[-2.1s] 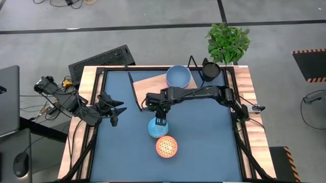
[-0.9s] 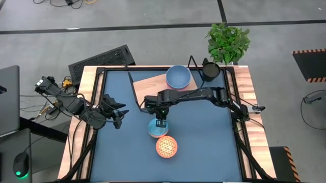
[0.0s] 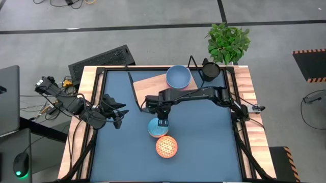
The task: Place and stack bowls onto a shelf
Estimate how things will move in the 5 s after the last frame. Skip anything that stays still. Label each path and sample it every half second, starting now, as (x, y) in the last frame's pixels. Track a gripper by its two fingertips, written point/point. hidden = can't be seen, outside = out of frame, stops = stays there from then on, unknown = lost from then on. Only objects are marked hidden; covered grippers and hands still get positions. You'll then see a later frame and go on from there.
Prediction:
small blue patterned bowl: (158, 128) (158, 128) (158, 128) (158, 128) (157, 123) (156, 113) (154, 102) (152, 94) (149, 87) (149, 89) (150, 92)
robot's right gripper: (161, 118)/(162, 114) (160, 121)/(160, 115) (158, 121)/(158, 115) (159, 122)/(159, 116) (159, 120)/(159, 119) (159, 115)/(159, 115) (155, 99)/(156, 99) (155, 82)/(156, 81) (152, 79)/(152, 79) (152, 83)/(152, 83) (154, 85)/(154, 85)

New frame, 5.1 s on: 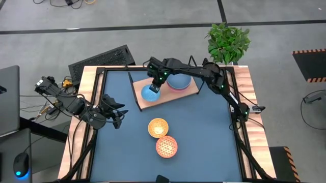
yellow patterned bowl: (158, 128) (158, 128) (158, 128) (158, 128) (158, 128) (158, 128) (159, 128) (160, 123) (157, 102) (150, 86) (152, 86)
robot's right gripper: (154, 86)/(154, 86) (154, 83)/(154, 83) (155, 85)/(157, 81) (161, 103)/(162, 97) (158, 117)/(158, 111) (159, 118)/(160, 113) (160, 122)/(161, 118) (163, 117)/(163, 117) (158, 99)/(158, 98) (153, 78)/(153, 78) (152, 77)/(152, 76)

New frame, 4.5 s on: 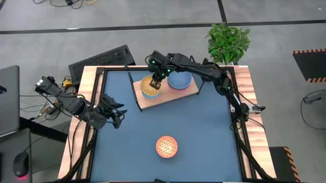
robot's right gripper: (153, 78)/(153, 78) (152, 77)/(152, 76) (154, 79)/(154, 79) (154, 80)/(155, 80) (155, 80)/(155, 80) (155, 85)/(155, 84) (155, 87)/(157, 84) (153, 83)/(155, 79) (143, 92)/(143, 89) stops

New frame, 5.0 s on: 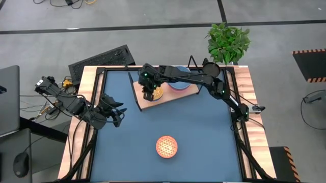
robot's right gripper: (142, 92)/(143, 89) (145, 94)/(146, 91) (165, 120)/(165, 117) (161, 133)/(161, 127) (162, 143)/(161, 137) (163, 143)/(162, 139) (163, 138)/(163, 138) (164, 123)/(164, 123) (171, 133)/(172, 127) (172, 136)/(175, 129) (172, 139)/(174, 132)

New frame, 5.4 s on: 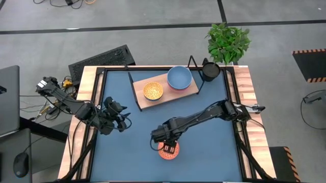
orange patterned bowl: (169, 148) (169, 148) (167, 141) (165, 131) (162, 108) (160, 91) (158, 86) (155, 87) stops
robot's left gripper: (128, 108)/(131, 113) (126, 109)/(129, 114) (128, 109)/(131, 114) (128, 109)/(131, 114) (128, 109)/(131, 113) (128, 107)/(131, 112) (127, 104)/(131, 108) stops
robot's right gripper: (172, 141)/(174, 134) (172, 141)/(173, 138) (170, 131)/(171, 131) (168, 122)/(169, 122) (166, 106)/(166, 105) (163, 79)/(164, 78) (160, 81)/(161, 81) (157, 79)/(157, 79) (156, 82)/(157, 82) (156, 85)/(157, 80) (146, 89)/(147, 85)

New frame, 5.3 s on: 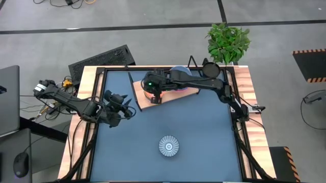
robot's left gripper: (128, 95)/(132, 99) (144, 95)/(145, 95) (149, 95)/(149, 95) (125, 97)/(125, 97) (131, 96)/(131, 96) (134, 92)/(134, 92) (135, 92)/(135, 92) (139, 93)/(139, 93) (142, 93)/(142, 93) stops
robot's right gripper: (151, 87)/(152, 85) (168, 82)/(168, 81) (174, 81)/(174, 80) (176, 79)/(176, 79) (175, 78)/(175, 77) (175, 76)/(175, 75) (175, 75)/(175, 74) (175, 76)/(175, 75) (166, 79)/(166, 79) (160, 73)/(160, 73) (157, 76)/(157, 75)

